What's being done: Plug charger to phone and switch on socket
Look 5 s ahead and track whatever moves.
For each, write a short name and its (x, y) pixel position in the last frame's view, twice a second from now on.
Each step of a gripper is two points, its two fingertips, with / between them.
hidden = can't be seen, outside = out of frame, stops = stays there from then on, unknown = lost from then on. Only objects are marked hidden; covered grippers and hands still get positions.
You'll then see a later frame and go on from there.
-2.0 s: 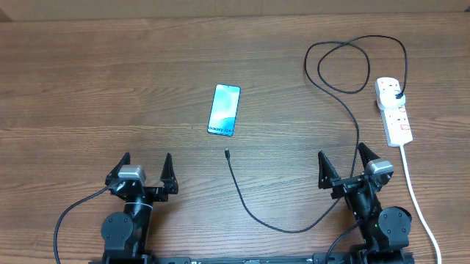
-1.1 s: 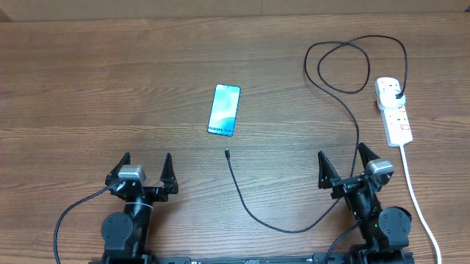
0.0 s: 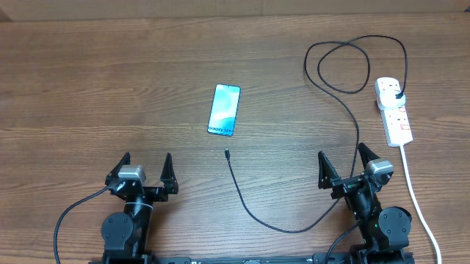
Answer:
blue-screen Galaxy smartphone: (224, 110) (224, 110) (224, 110) (224, 110) (224, 110) (224, 110) (224, 110) (224, 110) (224, 110) (224, 112) (224, 122)
robot's left gripper: (131, 155)/(168, 155) (131, 155)/(168, 155) (131, 155)/(168, 155) (128, 156)/(166, 155) (118, 156)/(158, 154) (142, 106)/(180, 101) (190, 119)/(216, 110) (201, 109)/(236, 104) (212, 99)/(245, 97) (212, 106)/(242, 111) (215, 106)/(241, 110)

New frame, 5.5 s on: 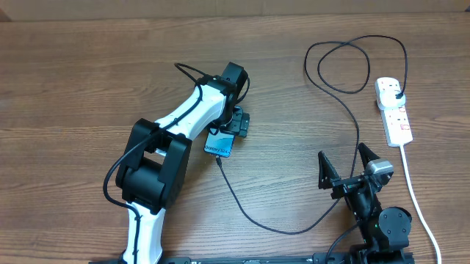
blue-screen Galaxy smartphone: (223, 131) (223, 131) (223, 131) (219, 124) (228, 113) (249, 100) (262, 100) (256, 96) (257, 95) (260, 92) (266, 69)
robot's left gripper: (210, 127)/(240, 132) (211, 126)/(240, 131) (212, 127)/(239, 130) (208, 127)/(232, 127) (218, 116)/(240, 112) (246, 100)/(261, 91) (256, 103)/(270, 92) (252, 100)/(267, 89) (253, 100)/(267, 88) (255, 100)/(268, 87) (263, 69)/(266, 62)
robot's right gripper: (322, 153)/(358, 145) (322, 153)/(359, 145) (322, 153)/(358, 145) (322, 153)/(359, 145) (320, 153)/(356, 143) (335, 119)/(376, 119) (280, 104)/(305, 109) (249, 108)/(270, 111) (253, 106)/(265, 108) (259, 107)/(259, 107) (262, 84)/(262, 84)

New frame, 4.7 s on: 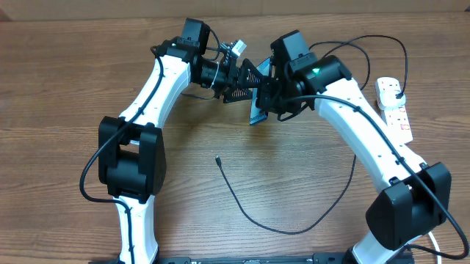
blue-screen Galaxy smartphone: (261, 91) (260, 60) (282, 42) (301, 47) (303, 62) (302, 73) (289, 65) (276, 57) (271, 49) (271, 48) (269, 52)
robot's left gripper: (256, 95)/(270, 82) (267, 57)/(268, 51) (261, 32)/(258, 28) (250, 80)/(255, 55) (222, 110)/(247, 97) (232, 78)/(247, 76) (271, 65)/(276, 71) (275, 53)/(277, 54) (277, 41)/(279, 42) (278, 42)/(279, 41) (281, 44)/(282, 44)
robot's right gripper: (261, 104)/(261, 104) (254, 82)/(254, 82) (267, 68)/(267, 68) (308, 67)/(308, 67) (317, 79)/(317, 79) (298, 93)/(298, 93) (273, 85)/(273, 85) (273, 82)/(273, 82) (272, 67)/(272, 67) stops

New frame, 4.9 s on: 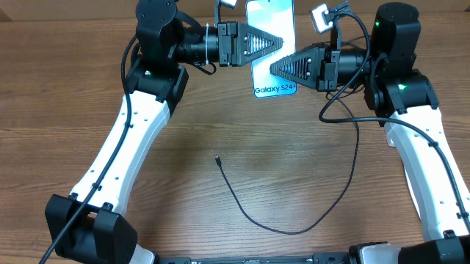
blue-screen Galaxy smartphone: (271, 47) (263, 65) (216, 68) (170, 68) (165, 68) (165, 68) (165, 70) (165, 70) (165, 70) (165, 70) (166, 64)
robot's left gripper: (281, 44)/(281, 44) (274, 60)/(274, 60) (212, 63)/(213, 62) (171, 62)/(171, 62) stops
robot's right gripper: (272, 67)/(272, 67) (271, 64)/(273, 62) (266, 109)/(282, 108) (219, 174)/(232, 165) (239, 197)/(253, 187) (254, 162)/(273, 156) (258, 139)/(270, 137) (257, 138)/(265, 137) (258, 138)/(263, 137) (259, 140)/(264, 139) (263, 145)/(264, 145)

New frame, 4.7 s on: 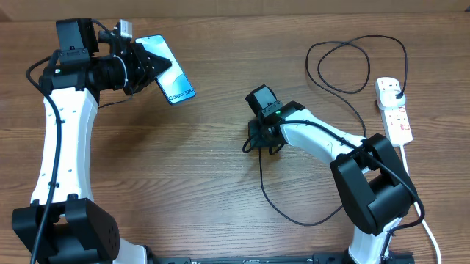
blue-screen Galaxy smartphone: (165, 70) (167, 59) (183, 50) (215, 55) (223, 58) (223, 59) (222, 59) (221, 59) (219, 59) (218, 59) (235, 71)
black charger cable plug: hidden hidden (237, 130) (234, 121) (232, 114) (230, 110) (229, 110) (229, 109) (227, 108) (226, 107) (237, 122)
robot's left gripper: (169, 64)/(170, 63) (170, 57)/(170, 57) (177, 43)/(178, 42) (230, 51)/(230, 51) (231, 54)/(231, 53) (231, 54)/(231, 54) (231, 54)/(231, 54) (229, 54)/(229, 54) (224, 51)/(224, 51) (225, 53)/(225, 53) (243, 67)/(243, 67)
robot's right gripper: (261, 140)/(263, 140) (262, 147)/(262, 147) (242, 140)/(242, 140) (235, 131)/(235, 131) (232, 121)/(232, 121) (232, 121)/(232, 121) (232, 121)/(232, 121) (230, 114)/(230, 114) (227, 105)/(227, 105) (228, 106)/(228, 103) (227, 92)/(228, 89)

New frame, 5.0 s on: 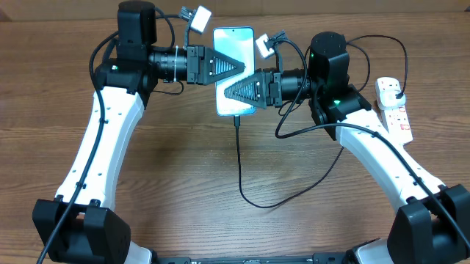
blue-screen Galaxy smartphone: (235, 71) (231, 67) (231, 67) (243, 81) (255, 92) (242, 106) (231, 116) (226, 121) stops
black charger cable plug: (237, 122) (236, 117) (236, 117) (243, 124) (252, 131) (240, 141) (229, 149) (224, 153) stops
robot's left gripper: (243, 67)/(243, 67) (240, 63)/(240, 63) (240, 63)/(240, 63) (228, 57)/(240, 56) (185, 47)/(201, 39) (138, 46)/(165, 31) (133, 47)/(160, 31) stops
robot's right gripper: (227, 92)/(228, 89) (227, 95)/(229, 94) (227, 92)/(228, 91) (230, 93)/(230, 93) (249, 111)/(249, 111) (244, 123)/(244, 123) (225, 135)/(225, 135) (220, 135)/(224, 135) (221, 133)/(231, 134) (218, 131)/(233, 132) (216, 127)/(236, 128)

